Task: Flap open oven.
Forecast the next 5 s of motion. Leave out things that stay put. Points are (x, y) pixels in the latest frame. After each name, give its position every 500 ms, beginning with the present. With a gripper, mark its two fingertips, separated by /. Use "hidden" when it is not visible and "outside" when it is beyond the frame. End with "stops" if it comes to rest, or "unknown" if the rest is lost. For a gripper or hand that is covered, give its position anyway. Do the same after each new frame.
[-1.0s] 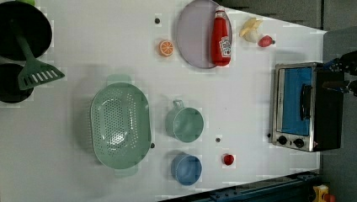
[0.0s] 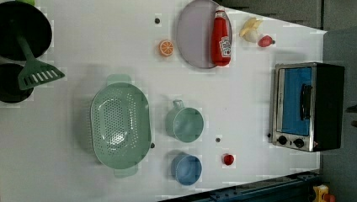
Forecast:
blue oven door with black handle: (296, 101) (296, 101) (296, 101) (296, 101) (296, 101) (296, 101) (291, 101) (281, 100) (271, 100) (266, 100) (266, 100)
robot gripper: (346, 110)/(351, 123) (328, 119)/(332, 124) (321, 118)/(323, 121) (319, 113)/(320, 116) (313, 109)/(313, 112) (307, 105)/(307, 108) (295, 103)/(295, 106) (280, 102)/(280, 105) (264, 101)/(265, 105) (262, 94)/(264, 98) (274, 81)/(276, 85)

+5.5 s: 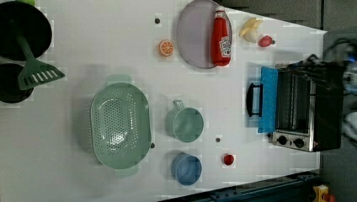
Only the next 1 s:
robot gripper: (286, 68)/(289, 73) (306, 90)/(309, 95) (321, 107)/(325, 112)

